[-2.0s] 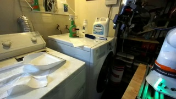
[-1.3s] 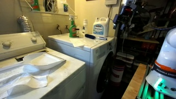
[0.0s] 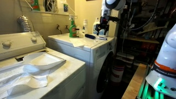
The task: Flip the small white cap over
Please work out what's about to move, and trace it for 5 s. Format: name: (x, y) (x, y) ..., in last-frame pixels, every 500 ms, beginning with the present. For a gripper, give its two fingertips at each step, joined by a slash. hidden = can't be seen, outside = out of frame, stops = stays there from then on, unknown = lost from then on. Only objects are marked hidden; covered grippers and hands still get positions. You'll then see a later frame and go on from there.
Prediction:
gripper: (104, 35)/(98, 36) (100, 36)/(94, 36) (100, 36)/(94, 36) (99, 36)/(93, 37) (99, 38)/(93, 38) (99, 39)/(93, 40) (99, 39)/(93, 40) (98, 39)/(92, 40) (97, 40)/(91, 41) stops

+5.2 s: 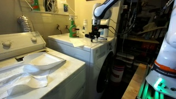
small white cap: (97, 41) (95, 41) (94, 40) (93, 38) (92, 36) (92, 34) (96, 37) (96, 39) (96, 41) stops
gripper: (96, 41)/(92, 42) (95, 41)/(93, 41) (94, 41)/(93, 41) (92, 40)/(91, 40) (91, 37)/(90, 37) (92, 36)/(91, 35) (95, 39)/(95, 38) (96, 41)/(96, 41) (96, 42)/(94, 40) (97, 42)/(93, 39) (99, 43)/(94, 41)

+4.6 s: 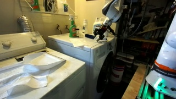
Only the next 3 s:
gripper: (97, 42)/(93, 39) (99, 43)/(95, 41) (101, 44)/(96, 42) (101, 43)/(96, 42) (102, 36)/(96, 36) (107, 27)/(101, 27) (112, 21)/(107, 21)

